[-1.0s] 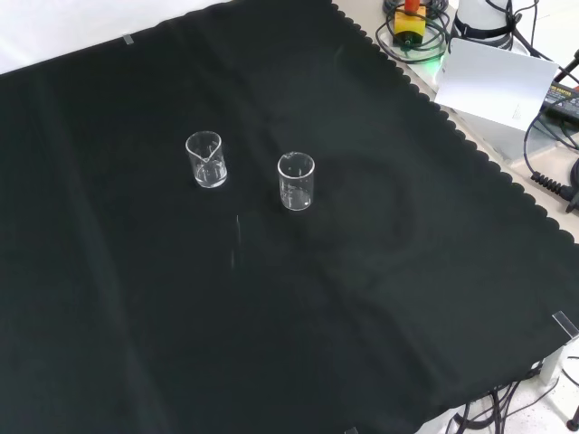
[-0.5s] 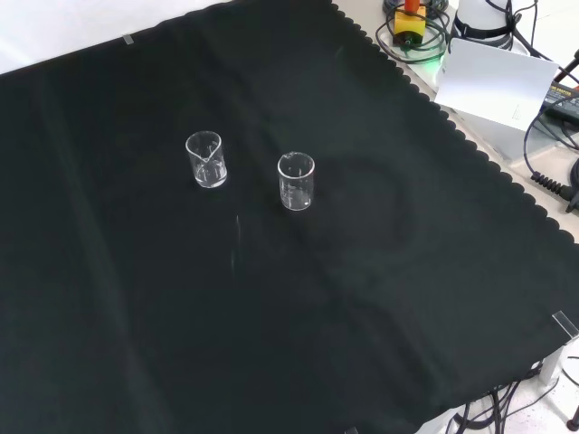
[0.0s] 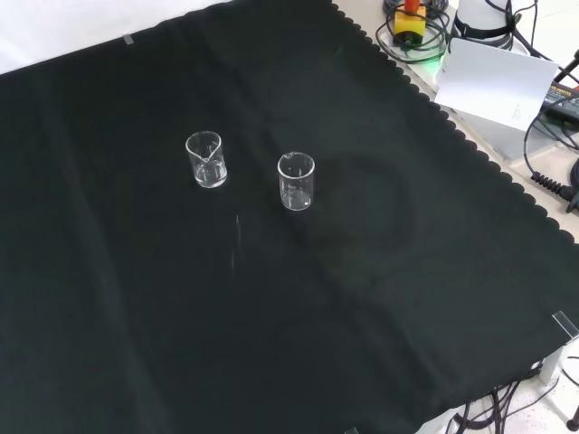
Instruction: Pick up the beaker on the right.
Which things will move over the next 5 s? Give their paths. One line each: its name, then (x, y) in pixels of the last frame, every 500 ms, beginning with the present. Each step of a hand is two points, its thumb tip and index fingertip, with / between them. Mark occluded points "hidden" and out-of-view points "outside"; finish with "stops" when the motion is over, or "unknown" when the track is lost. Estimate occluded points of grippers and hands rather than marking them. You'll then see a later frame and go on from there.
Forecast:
white five-fingered robot hand: outside outside outside outside (216, 32)/(162, 23) (204, 83)/(147, 75) (210, 105)/(149, 101) (227, 119)/(162, 121) (233, 133)/(166, 137) (234, 141)/(170, 148) (233, 146)/(170, 156)

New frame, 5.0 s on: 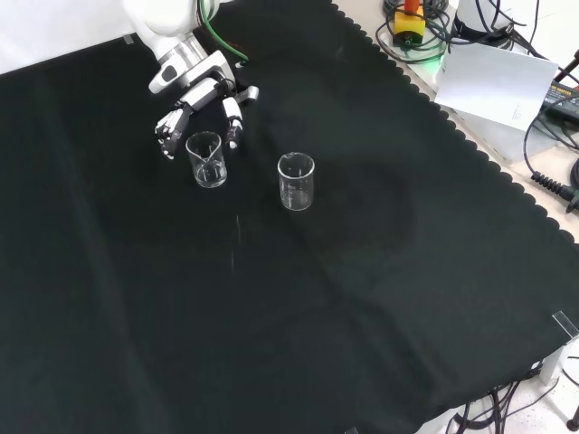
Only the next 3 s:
glass beaker with liquid: (207, 160) (207, 160) (207, 160) (208, 161) (206, 153) (202, 138) (199, 123)
white five-fingered robot hand: (233, 146)/(170, 156) (232, 150)/(171, 160) (232, 153)/(172, 165) (233, 159)/(176, 174) (232, 154)/(177, 167) (229, 141)/(176, 148) (225, 127)/(175, 130)

